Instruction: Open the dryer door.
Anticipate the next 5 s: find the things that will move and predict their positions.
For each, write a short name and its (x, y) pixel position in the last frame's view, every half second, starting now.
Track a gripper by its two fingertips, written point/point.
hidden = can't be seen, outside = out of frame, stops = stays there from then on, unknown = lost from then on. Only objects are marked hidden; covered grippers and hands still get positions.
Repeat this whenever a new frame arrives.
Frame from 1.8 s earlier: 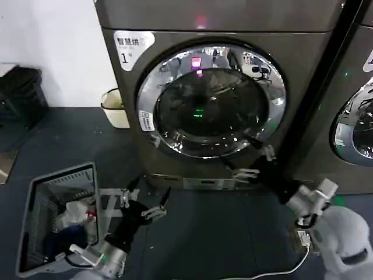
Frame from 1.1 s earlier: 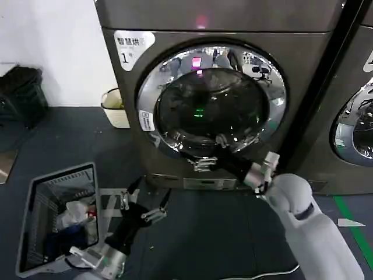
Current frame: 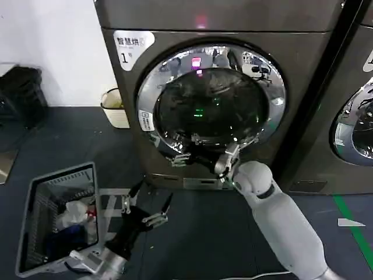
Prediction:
round glass dryer door with chrome rim: (212, 101) (212, 101) (212, 101) (212, 101) (211, 106) (210, 113) (213, 121) (218, 130) (226, 140) (236, 147) (246, 155)
left gripper: (143, 180)/(173, 192) (143, 184)/(173, 197) (143, 184)/(172, 197) (143, 184)/(172, 198) (126, 180)/(155, 193) (100, 168)/(130, 177) (97, 158)/(125, 168) (109, 148)/(132, 160) (136, 141)/(153, 157) (171, 143)/(187, 163) (206, 146)/(222, 170)
right gripper: (160, 152)/(178, 134) (149, 142)/(166, 126) (143, 141)/(160, 123) (136, 142)/(156, 122) (136, 153)/(155, 130) (139, 168)/(156, 141) (152, 193)/(164, 161) (170, 218)/(176, 181) (196, 231)/(199, 193) (247, 213)/(252, 180) (298, 195)/(304, 167)

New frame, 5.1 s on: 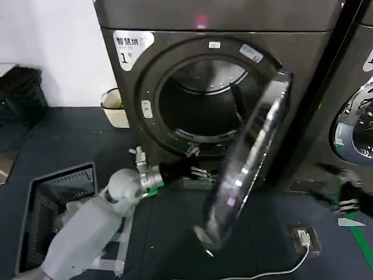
round glass dryer door with chrome rim: (248, 156) (284, 169) (316, 171) (345, 166) (346, 154) (348, 142) (345, 136) stops
left gripper: (213, 146)/(228, 171) (243, 153)/(260, 181) (279, 163)/(298, 194) (319, 176)/(339, 208) (309, 165)/(328, 194) (300, 154)/(318, 180) (305, 149)/(327, 176) (307, 137)/(330, 168) (295, 124)/(322, 159) (222, 136)/(231, 173) (155, 147)/(153, 177)

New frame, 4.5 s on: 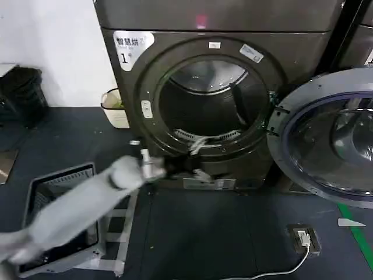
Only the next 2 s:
left gripper: (222, 136)/(231, 173) (155, 147)/(153, 177) (116, 163)/(116, 188) (92, 187)/(89, 211) (74, 197)/(65, 226)

